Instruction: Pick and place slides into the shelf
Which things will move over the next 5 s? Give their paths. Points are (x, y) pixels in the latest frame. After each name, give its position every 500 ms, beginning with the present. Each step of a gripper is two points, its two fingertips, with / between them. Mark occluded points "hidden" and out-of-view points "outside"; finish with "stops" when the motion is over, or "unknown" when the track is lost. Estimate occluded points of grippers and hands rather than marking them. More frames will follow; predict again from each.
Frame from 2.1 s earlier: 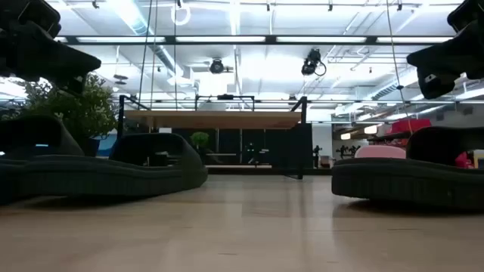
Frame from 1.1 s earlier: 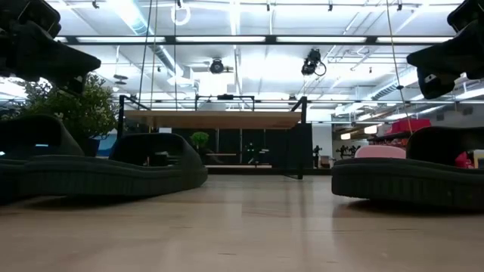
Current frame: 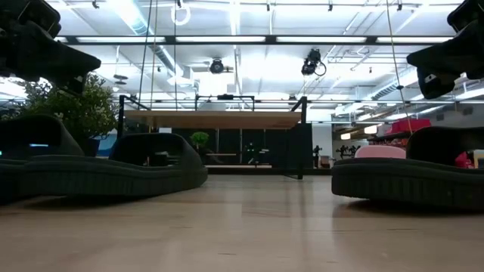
pink slide sandal: (381, 162) (381, 162) (381, 162) (381, 162) (381, 162) (381, 162) (381, 162) (381, 162) (384, 145) (389, 113) (388, 86)
robot's left gripper: (98, 62)/(95, 60) (97, 61)/(95, 60) (98, 62)/(95, 60) (100, 47)/(97, 44) (101, 49)/(98, 46) outside outside (133, 13)/(129, 7) stops
robot's right gripper: (410, 58)/(409, 59) (410, 58)/(409, 59) (406, 59)/(405, 60) (404, 50)/(403, 52) (408, 22)/(407, 24) (383, 71)/(383, 72) (349, 75)/(350, 78) (373, 133)/(375, 126) (378, 155)/(381, 145) (383, 157)/(384, 156) (356, 73)/(356, 73)

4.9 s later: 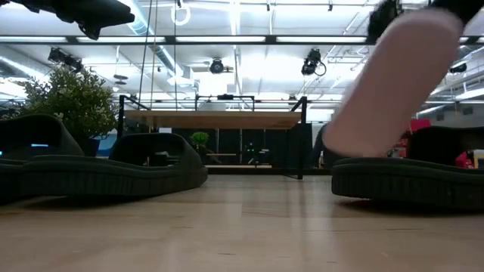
pink slide sandal: (393, 85) (351, 91) (310, 98) (276, 103) (277, 102) (278, 101) stops
robot's right gripper: (365, 95)/(365, 95) (286, 1)/(286, 2) (268, 75)/(268, 75) (277, 94)/(278, 94) (279, 94)/(281, 91) (277, 93)/(280, 89) (282, 96)/(284, 91) (278, 101)/(281, 97) (281, 104)/(284, 101) (276, 81)/(279, 79) (277, 43)/(279, 51)

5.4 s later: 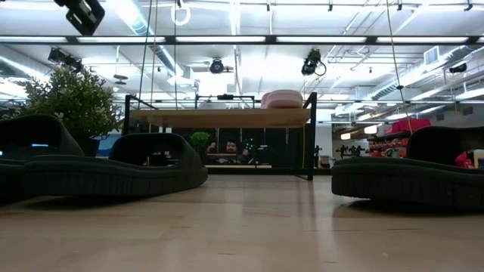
pink slide sandal: hidden hidden hidden hidden hidden hidden hidden hidden hidden (0, 53) (117, 30)
robot's right gripper: outside outside outside (298, 15)/(286, 29) (288, 26)/(276, 36) (278, 33)/(267, 41) (278, 33)/(267, 42) (278, 33)/(267, 42) (277, 33)/(267, 42) (275, 30)/(265, 39) (345, 36)/(336, 50)

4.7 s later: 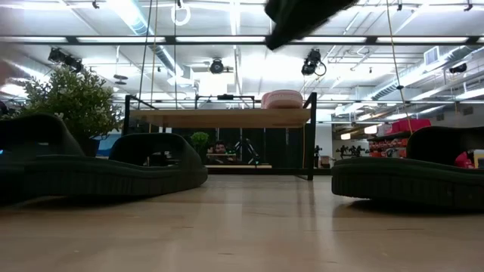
pink slide sandal: (0, 53) (195, 15) (234, 53) (246, 77) (243, 97) stops
robot's left gripper: outside (216, 3)/(216, 4) (249, 51)/(249, 51) (235, 88)/(236, 88) (246, 98)/(247, 100) (249, 87)/(251, 97) (259, 53)/(261, 66) (243, 0)/(246, 1) (125, 11)/(107, 1) (142, 104)/(134, 119) (161, 114)/(154, 127)
robot's right gripper: (286, 37)/(276, 47) (355, 28)/(347, 38) outside/(362, 4) outside outside outside outside outside (437, 5)/(436, 19) (427, 19)/(427, 30) (427, 19)/(425, 30)

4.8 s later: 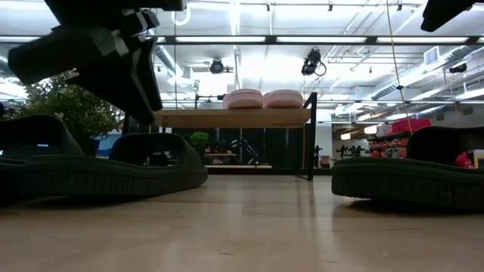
black slide sandal: (116, 168) (116, 168) (126, 142) (182, 36) (181, 35) (163, 66) (167, 87) (166, 98) (161, 100) stops
robot's left gripper: (160, 110)/(153, 123) (159, 134)/(154, 150) (161, 130)/(160, 131) outside outside (166, 53)/(166, 53) (168, 83)/(168, 83) (168, 91)/(168, 91) (166, 92)/(167, 95) (161, 86)/(160, 94) (167, 79)/(167, 88)
robot's right gripper: (427, 19)/(425, 30) (428, 19)/(425, 30) (428, 19)/(425, 30) (429, 19)/(426, 29) (436, 15)/(432, 26) (450, 8)/(443, 21) stops

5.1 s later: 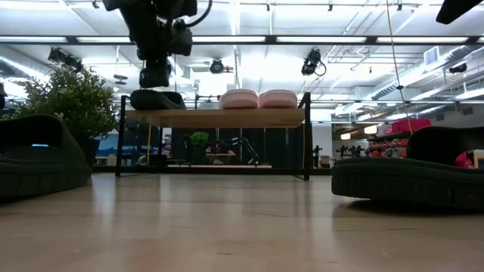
robot's left gripper: (168, 77)/(167, 87) (177, 21)/(181, 26) outside outside outside outside outside outside outside outside outside
robot's right gripper: (450, 8)/(443, 21) outside outside outside outside outside outside outside outside outside (225, 17)/(225, 17)

